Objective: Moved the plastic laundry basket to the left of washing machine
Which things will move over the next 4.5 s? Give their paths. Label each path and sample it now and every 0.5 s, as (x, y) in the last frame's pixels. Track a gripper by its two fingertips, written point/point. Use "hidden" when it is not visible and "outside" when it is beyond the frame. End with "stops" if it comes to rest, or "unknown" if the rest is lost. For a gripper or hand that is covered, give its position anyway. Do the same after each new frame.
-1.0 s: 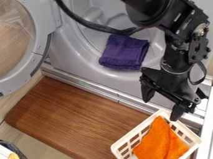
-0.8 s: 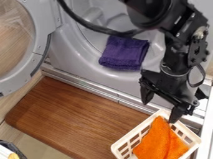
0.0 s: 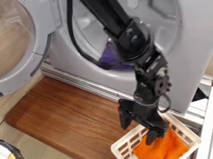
white plastic laundry basket: (156, 144) (157, 145) (164, 143) (152, 138) (132, 132) (98, 122) (76, 114) (70, 111) (69, 111) (62, 111)
orange cloth: (160, 143) (161, 144) (167, 142) (153, 137) (132, 129) (100, 119) (78, 112) (74, 110) (73, 111) (68, 109)
black robot gripper: (124, 128)/(148, 144) (130, 134)/(144, 145) (138, 137)/(145, 143) (127, 130)/(133, 137) (107, 123)/(113, 129) (75, 114)/(82, 120) (53, 108)/(61, 113) (48, 106)/(59, 110) (47, 103)/(69, 109) (40, 88)/(64, 97)

